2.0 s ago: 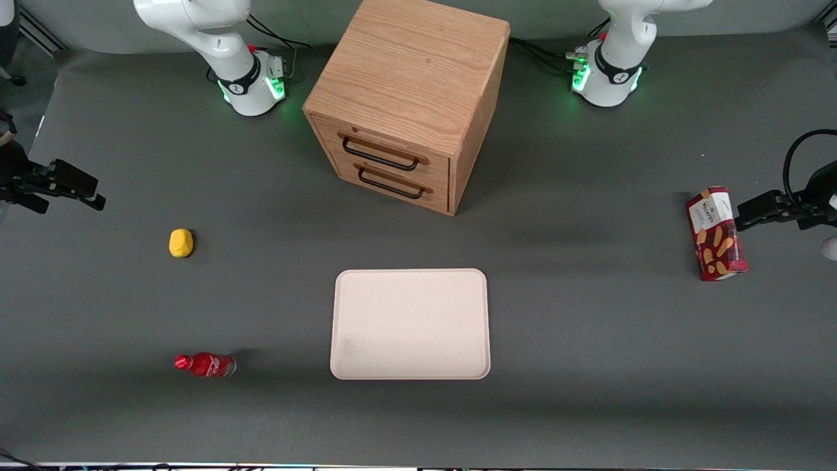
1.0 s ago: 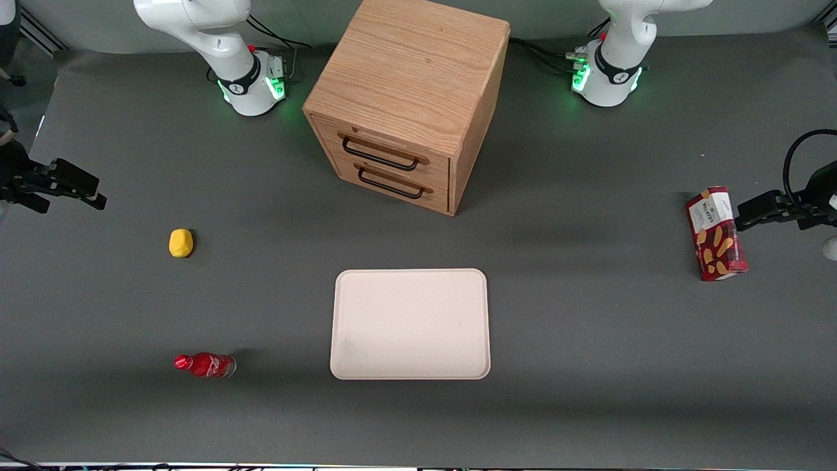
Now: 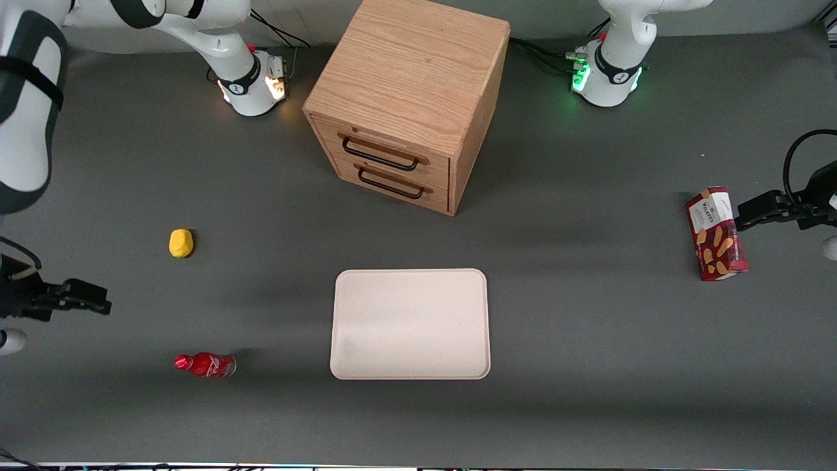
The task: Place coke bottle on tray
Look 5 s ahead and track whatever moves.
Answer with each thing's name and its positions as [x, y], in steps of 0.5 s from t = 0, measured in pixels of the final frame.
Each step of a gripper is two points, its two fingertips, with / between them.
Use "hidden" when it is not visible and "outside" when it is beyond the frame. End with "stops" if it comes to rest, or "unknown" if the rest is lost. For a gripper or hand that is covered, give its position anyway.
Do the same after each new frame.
red coke bottle: [207, 365] [207, 365] [207, 365] [207, 365] [207, 365] [207, 365] [202, 356] [196, 344] [190, 332] [149, 296] [161, 271]
gripper: [53, 316]/[108, 310] [48, 337]/[104, 329] [83, 348]/[134, 339] [122, 370]/[169, 361] [156, 374]/[198, 367] [172, 371]/[211, 364] [170, 372]/[203, 366] [182, 370]/[195, 367] [173, 348]/[186, 345] [102, 297]/[118, 294] [97, 277]/[114, 274]

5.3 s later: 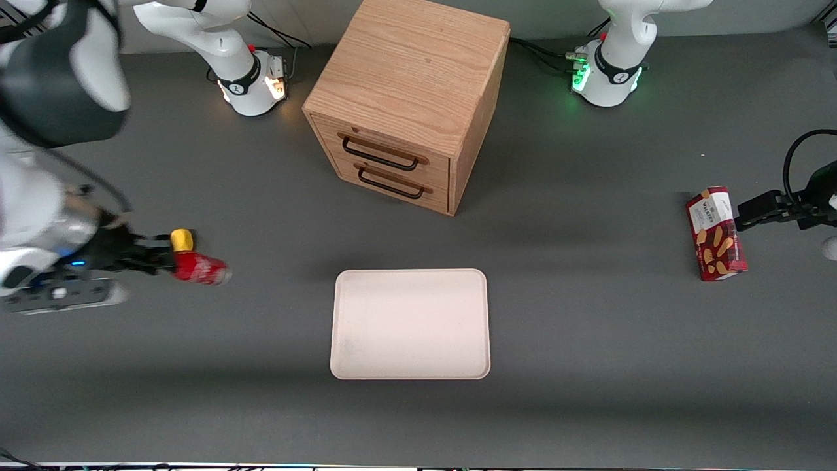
red coke bottle: [196, 267] [303, 272] [328, 293] [347, 316] [351, 326] stops
gripper: [160, 269]/[178, 267] [270, 269]/[287, 270] [308, 291]/[323, 293] [325, 317]/[339, 320] [335, 326]/[348, 328] [336, 329]/[350, 331] [334, 329]/[351, 332] [318, 326]/[359, 334] [286, 283]/[332, 292] [228, 229]/[281, 237] [94, 224]/[149, 225]

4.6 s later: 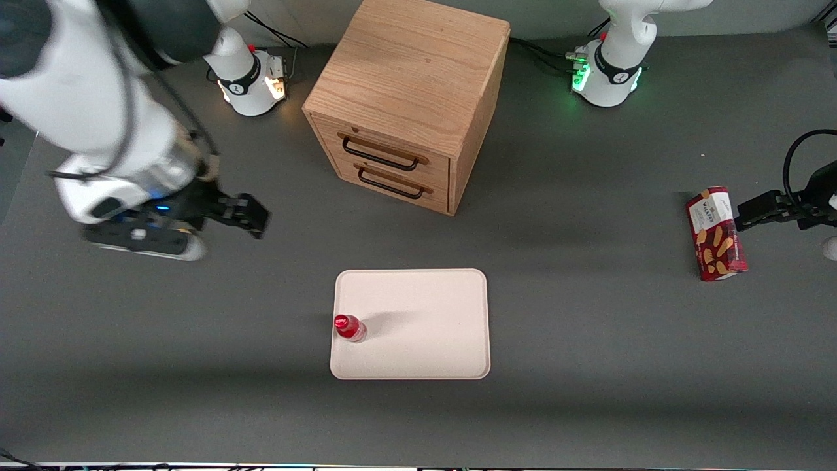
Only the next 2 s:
gripper: [206, 226]/[260, 234] [80, 222]/[136, 222] [49, 214]/[104, 212] [51, 217]/[105, 214] [59, 216]/[112, 212]

